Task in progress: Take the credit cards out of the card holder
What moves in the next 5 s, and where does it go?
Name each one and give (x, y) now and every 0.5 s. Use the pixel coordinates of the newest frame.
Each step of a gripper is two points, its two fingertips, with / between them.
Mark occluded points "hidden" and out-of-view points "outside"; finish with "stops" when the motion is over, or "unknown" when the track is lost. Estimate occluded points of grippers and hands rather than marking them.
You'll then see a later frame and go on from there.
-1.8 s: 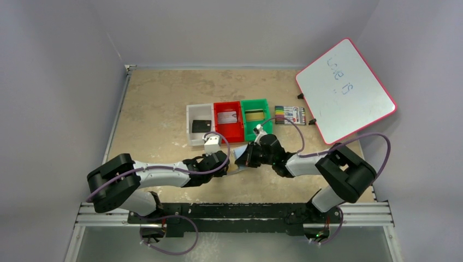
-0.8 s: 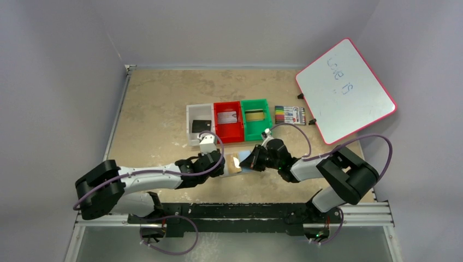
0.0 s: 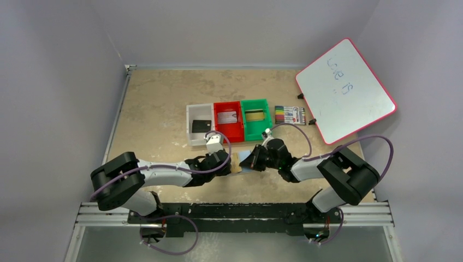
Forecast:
gold credit card: (235, 163) (238, 159) (242, 154) (245, 150) (248, 146) (246, 144) (240, 144) (237, 148) (235, 154) (234, 160) (235, 161)
robot's left gripper: (228, 165)/(230, 165) (229, 166)/(230, 166) (227, 166)/(228, 166) (222, 161)/(229, 161) (218, 156)/(231, 155) (214, 153)/(227, 152) (208, 145)/(221, 147) (222, 141)/(233, 151) (224, 152)/(229, 159) (230, 159)/(230, 160) (230, 161)/(230, 162)
robot's right gripper: (240, 164)/(240, 164) (237, 164)/(237, 164) (242, 160)/(242, 160) (248, 149)/(248, 149) (253, 145)/(253, 145) (252, 149)/(252, 149) (246, 147)/(246, 147) (239, 154)/(239, 154) (239, 159)/(239, 159) (238, 159)/(238, 154) (238, 159)/(237, 149)

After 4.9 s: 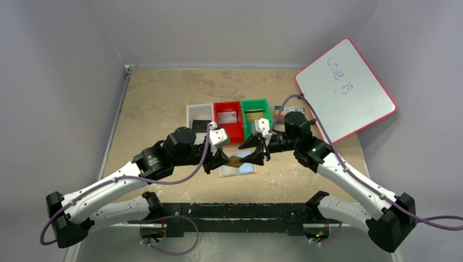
gold credit card: (235, 161) (234, 159) hidden hidden hidden hidden hidden hidden hidden hidden (255, 116)
robot's left gripper: (230, 161)/(231, 162) (229, 158)/(229, 159) (219, 144)/(230, 156) (197, 138)/(215, 142) (197, 142)/(215, 146) (198, 144)/(215, 147) (195, 146)/(212, 149) stops
robot's right gripper: (239, 160)/(238, 149) (236, 157)/(236, 157) (238, 145)/(238, 145) (254, 120)/(254, 120) (256, 114)/(256, 114) (256, 117)/(256, 117) (255, 113)/(255, 113) (254, 110)/(254, 110) (256, 112)/(256, 110) stops

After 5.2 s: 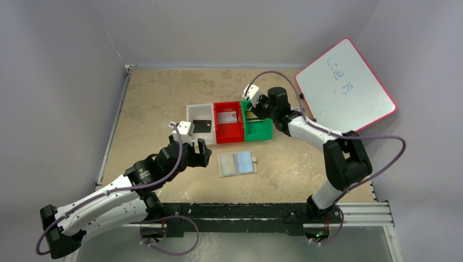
robot's left gripper: (193, 148)/(211, 151) (186, 145)/(204, 146) (185, 146)/(203, 146) (186, 146)/(204, 147) (189, 147)/(207, 148) (189, 147)/(207, 148) (186, 146)/(204, 146) (170, 148)/(188, 142) (162, 150)/(179, 142) stops
robot's right gripper: (253, 109)/(257, 103) (253, 117)/(256, 116) (253, 127)/(255, 127) (254, 123)/(255, 123) (251, 119)/(253, 119) (250, 116)/(251, 116) (249, 112)/(260, 111) (228, 146)/(239, 142) (223, 164)/(234, 160) (222, 165)/(233, 161) (224, 163)/(226, 163)

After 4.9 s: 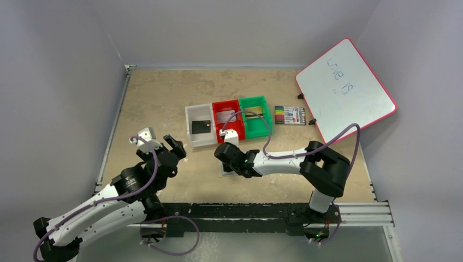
robot's left gripper: (164, 150)/(181, 142) (176, 150)/(193, 144) (199, 151)/(216, 148) (211, 155)/(227, 154) (215, 155)/(230, 154) (209, 152)/(222, 150) (212, 158)/(222, 157) (215, 159)/(224, 158) (218, 165)/(225, 164) stops
robot's right gripper: (224, 163)/(227, 163) (228, 163)/(228, 163) (230, 157)/(230, 157) (240, 157)/(240, 157) (250, 153)/(256, 154) (239, 151)/(245, 151) (233, 161)/(237, 162) (230, 164)/(233, 163) stops

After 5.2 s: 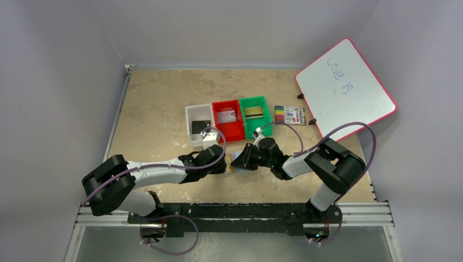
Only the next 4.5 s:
robot's left gripper: (220, 165)/(225, 165) (221, 165)/(225, 165) (223, 165)/(224, 165) (223, 165)/(224, 165) (224, 164)/(224, 164) (224, 164)/(224, 164) (223, 165)/(224, 165) (221, 163)/(226, 163) (230, 161)/(233, 161) (232, 162)/(232, 162)
robot's right gripper: (231, 164)/(233, 164) (231, 164)/(233, 164) (232, 164)/(234, 164) (234, 164)/(234, 164) (235, 164)/(237, 164) (237, 163)/(237, 163) stops

